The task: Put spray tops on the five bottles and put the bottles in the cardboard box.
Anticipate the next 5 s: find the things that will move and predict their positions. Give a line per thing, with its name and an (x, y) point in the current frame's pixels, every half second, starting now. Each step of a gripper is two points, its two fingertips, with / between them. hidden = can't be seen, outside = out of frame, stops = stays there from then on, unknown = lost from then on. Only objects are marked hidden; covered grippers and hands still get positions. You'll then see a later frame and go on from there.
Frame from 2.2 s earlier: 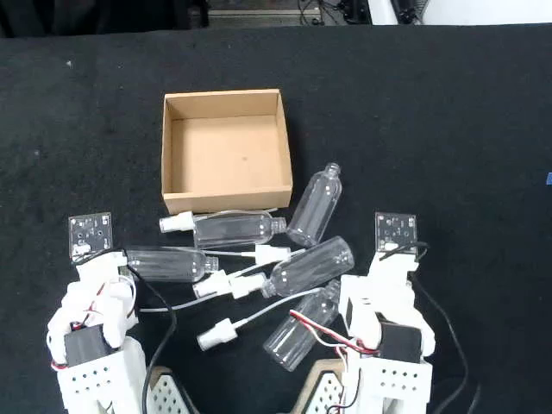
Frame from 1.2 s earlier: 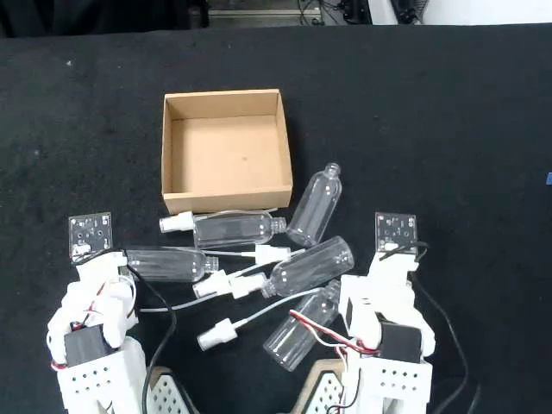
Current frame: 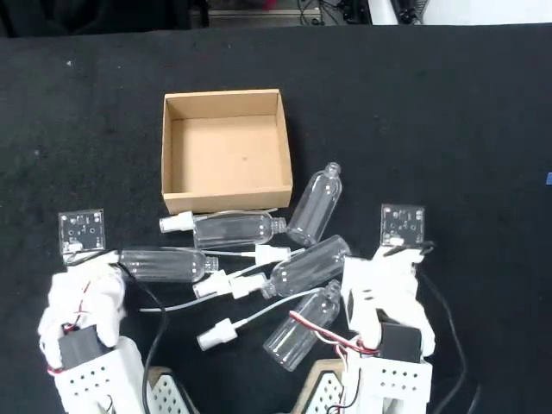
clear plastic bottle: (167, 265) (167, 265) (167, 265) (167, 265) (167, 265) (168, 267) (168, 269) (152, 263) (85, 253) (20, 258) (18, 265)
left gripper: (102, 255)/(86, 255) (101, 224)/(48, 216) (164, 271)/(131, 236) (161, 295)/(153, 244) (164, 299)/(159, 246) (164, 296)/(159, 250) (162, 293)/(158, 253) (144, 285)/(137, 250) (88, 276)/(66, 246) (42, 277)/(2, 255) (46, 276)/(3, 255)
right gripper: (369, 254)/(393, 254) (366, 221)/(407, 219) (373, 224)/(430, 216) (367, 234)/(401, 228) (366, 237)/(395, 231) (366, 237)/(395, 231) (366, 237)/(395, 231) (365, 235)/(396, 230) (336, 228)/(367, 221) (283, 236)/(308, 221) (258, 264)/(277, 244)

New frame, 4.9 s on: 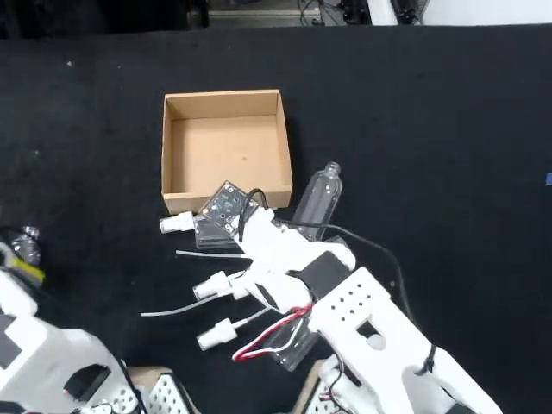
clear plastic bottle: (17, 264) (22, 270) (27, 269) (17, 262) (3, 252) hidden hidden hidden hidden hidden hidden
white spray top with tube: (221, 294) (221, 294) (221, 294) (221, 294) (221, 294) (221, 294) (221, 294) (221, 294) (219, 295) (218, 296) (222, 306)
left gripper: (44, 279)/(2, 258) (52, 261)/(9, 244) (56, 273)/(11, 250) (42, 269)/(7, 247) (24, 263)/(0, 241) outside outside outside outside outside outside
right gripper: (259, 264)/(278, 243) (257, 267)/(276, 246) (257, 267)/(276, 246) (255, 264)/(275, 243) (233, 271)/(249, 248) (196, 294)/(204, 266) (212, 295)/(214, 270) (212, 298)/(211, 271) (202, 293)/(205, 267) (201, 294)/(204, 269) (207, 296)/(207, 275)

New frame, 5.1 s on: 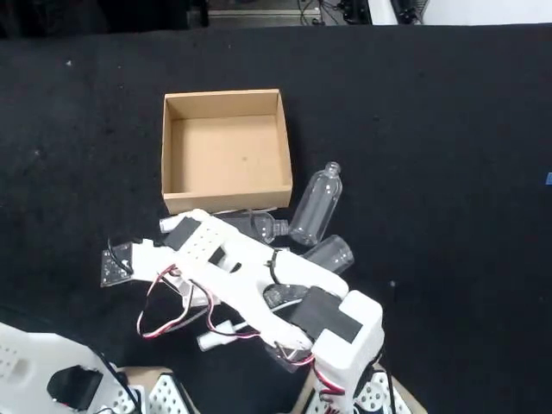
clear plastic bottle: hidden hidden hidden hidden (151, 148) (180, 166) (204, 181) (213, 185) (218, 187) (218, 187) (205, 175)
white spray top with tube: hidden hidden hidden hidden (314, 62) (300, 65) (274, 66) (248, 76) (234, 105) (220, 140) (198, 146)
left gripper: outside outside outside outside (182, 142)/(133, 135) (210, 158)/(165, 149) (232, 169)/(191, 161) (243, 176)/(201, 169) (249, 181)/(207, 173) (248, 183)/(207, 173) (234, 169)/(192, 160)
right gripper: (208, 297)/(208, 276) (208, 293)/(208, 278) (194, 207)/(204, 192) (239, 123)/(259, 116) (299, 39)/(328, 42) (298, 28)/(330, 32) (272, 31)/(307, 32) (238, 41)/(274, 38) (225, 67)/(258, 57) (222, 96)/(252, 78) (235, 122)/(259, 102)

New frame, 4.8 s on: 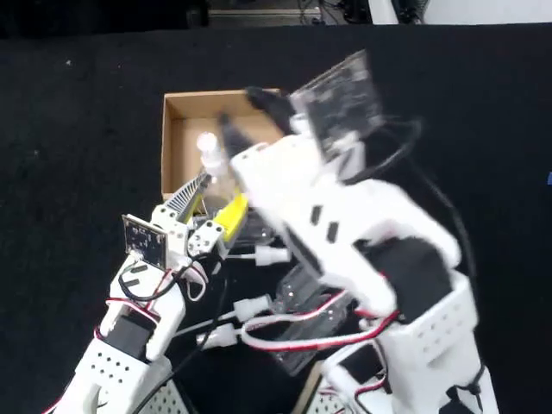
clear plastic bottle: (218, 187) (184, 156) (150, 125) hidden hidden hidden (151, 79) (162, 88) (179, 102) (185, 107) (189, 110)
white spray top with tube: (212, 160) (178, 124) (143, 89) hidden hidden hidden (142, 46) (154, 56) (173, 74) (181, 78) (185, 79)
left gripper: (248, 184)/(207, 173) (213, 148)/(170, 141) (179, 113)/(132, 108) (99, 115)/(67, 118) (12, 137)/(0, 147) (11, 130)/(0, 141) (109, 89)/(80, 96) (184, 71)/(144, 75) (200, 85)/(163, 87) (206, 93)/(170, 93) (213, 94)/(173, 95)
right gripper: (221, 114)/(248, 91) (256, 134)/(276, 119) (291, 155)/(304, 148) (305, 163)/(315, 160) stops

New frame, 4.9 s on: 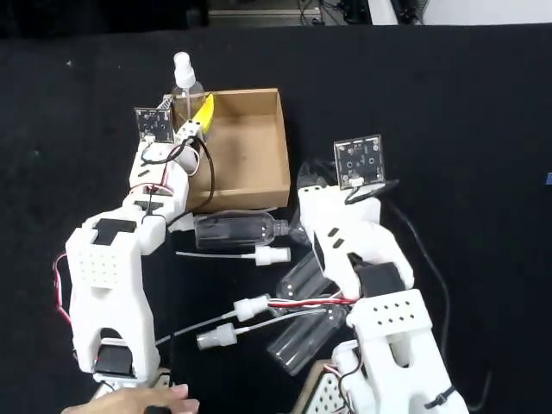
left gripper: (211, 94)/(173, 95) (218, 96)/(173, 95) (218, 105)/(173, 102) (216, 116)/(173, 111) (214, 127)/(173, 121) (213, 132)/(175, 125) (212, 135)/(179, 129) (210, 133)/(177, 128) (206, 131)/(175, 125) (199, 122)/(169, 118) (176, 143)/(152, 135)

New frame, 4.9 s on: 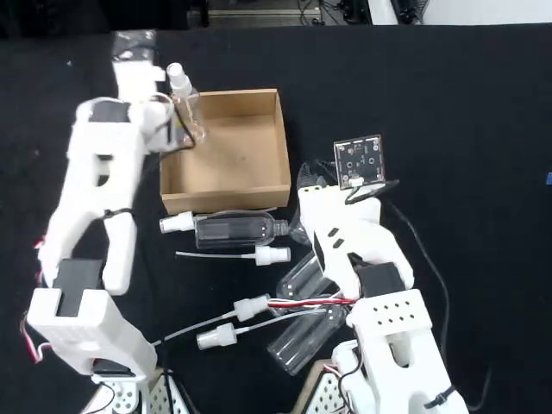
clear plastic bottle: (240, 230) (240, 230) (240, 233) (241, 235) (241, 238) (244, 249) (242, 245) (223, 232) (161, 225) (73, 247) (43, 270)
white spray top with tube: (250, 255) (250, 255) (250, 256) (250, 258) (249, 259) (253, 273) stops
left gripper: (174, 132)/(151, 128) (185, 185)/(155, 164) (209, 209)/(183, 183) (233, 233)/(210, 201) (257, 257)/(237, 220) (251, 267)/(237, 231) (250, 262)/(238, 228) (233, 248)/(220, 214) (175, 243)/(153, 210) (92, 265)/(58, 235) (67, 279)/(28, 256)
right gripper: (305, 163)/(315, 160) (312, 162)/(323, 160) (342, 177)/(353, 175) (371, 191)/(383, 191) (400, 205)/(412, 207) (400, 205)/(412, 207) (400, 205)/(412, 207) (399, 207)/(411, 208) (394, 207)/(406, 209) (388, 208)/(400, 209) (386, 210)/(398, 212)

